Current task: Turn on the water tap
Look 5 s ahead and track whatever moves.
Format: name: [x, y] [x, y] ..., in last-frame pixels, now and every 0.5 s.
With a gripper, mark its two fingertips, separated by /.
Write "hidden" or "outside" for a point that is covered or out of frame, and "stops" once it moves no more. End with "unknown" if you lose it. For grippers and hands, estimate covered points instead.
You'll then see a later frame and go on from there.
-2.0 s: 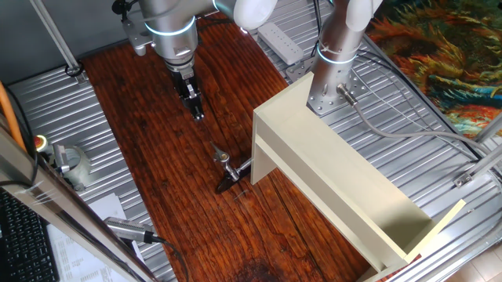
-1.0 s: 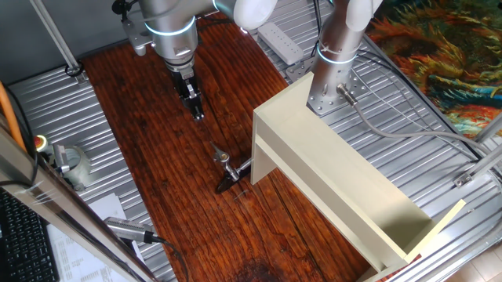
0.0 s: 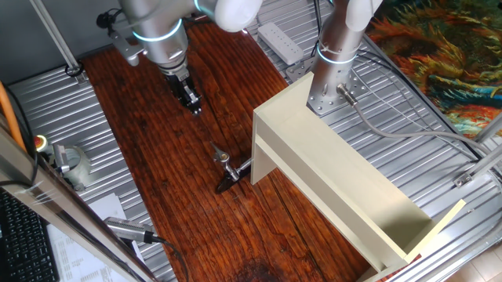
gripper: [196, 115]/[184, 101] [191, 110]/[190, 108] [191, 109]/[191, 109] [191, 109]/[191, 109] [191, 109]/[191, 109] [191, 109]/[191, 109] [191, 109]/[191, 109] [191, 109]/[191, 109] [204, 113]/[204, 113] [216, 121]/[216, 121] [217, 121]/[217, 121]

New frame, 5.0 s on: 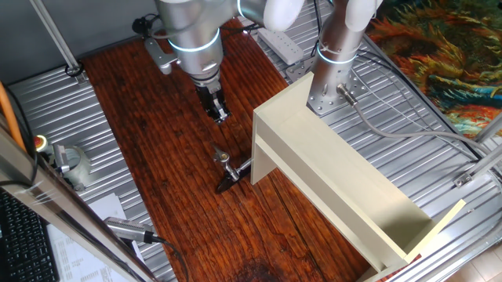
gripper: [217, 121]/[217, 121] [220, 126]/[220, 126] [224, 133]/[224, 133] [222, 138]/[222, 138] [217, 145]/[217, 145] [217, 145]/[217, 145] [218, 143]/[218, 143] stops

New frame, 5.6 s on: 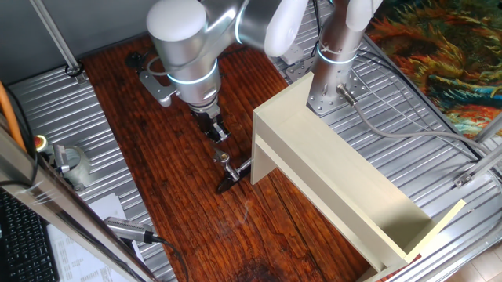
gripper: [215, 141]/[215, 141] [213, 143]/[213, 143] [211, 146]/[211, 146] [210, 148]/[210, 148] [208, 151]/[208, 151] [207, 153]/[207, 153] [206, 155]/[206, 155] [205, 156]/[205, 156] [206, 155]/[206, 155] [208, 150]/[208, 150] [207, 151]/[207, 151]

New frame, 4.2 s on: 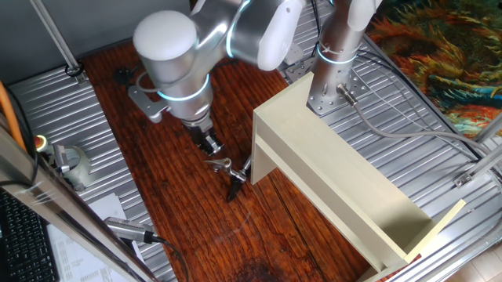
gripper: [207, 152]/[207, 152] [207, 150]/[207, 150] [206, 153]/[206, 153] [204, 156]/[204, 156] [203, 159]/[203, 159] [201, 164]/[201, 164] [199, 162]/[199, 162] [195, 156]/[195, 156] [196, 156]/[196, 156] [199, 160]/[199, 160] [201, 160]/[201, 160]

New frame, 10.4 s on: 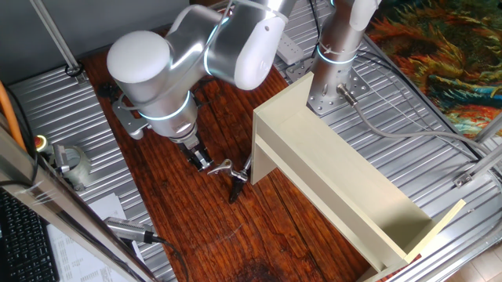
gripper: [202, 164]/[202, 164] [205, 167]/[205, 167] [207, 167]/[207, 167] [208, 170]/[208, 170] [209, 170]/[209, 170] [210, 172]/[210, 172] [212, 174]/[212, 174] [214, 176]/[214, 176] [216, 178]/[216, 178] [219, 179]/[219, 179] [221, 181]/[221, 181]

